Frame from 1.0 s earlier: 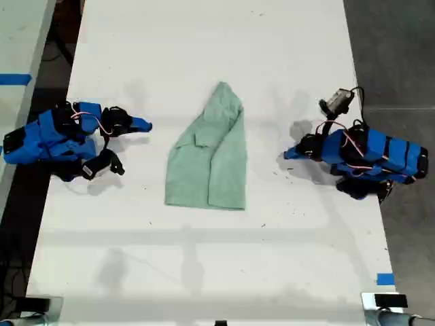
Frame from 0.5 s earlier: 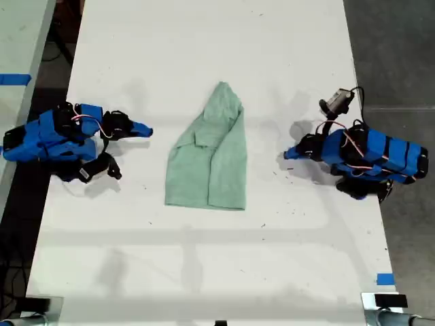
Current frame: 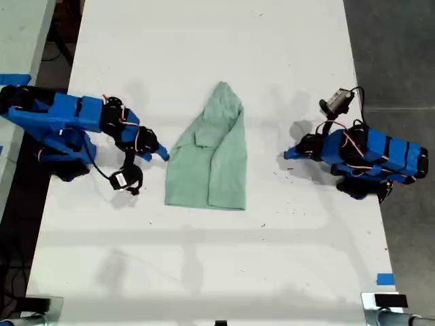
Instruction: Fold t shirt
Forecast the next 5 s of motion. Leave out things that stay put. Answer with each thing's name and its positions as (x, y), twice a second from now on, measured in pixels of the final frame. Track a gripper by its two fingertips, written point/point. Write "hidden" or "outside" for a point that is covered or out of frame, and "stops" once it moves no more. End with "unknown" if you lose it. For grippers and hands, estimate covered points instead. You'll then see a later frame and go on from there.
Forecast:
light green cloth: (211, 156) (211, 156) (210, 158) (214, 159) (222, 158) (227, 158) stops
robot's left gripper: (158, 160)/(167, 159) (165, 181)/(176, 182) (176, 182)/(176, 182) (194, 178)/(194, 178) (220, 178)/(220, 178) (235, 180)/(243, 184) (215, 141)/(215, 141) (152, 129)/(152, 129) (153, 139)/(153, 139) stops

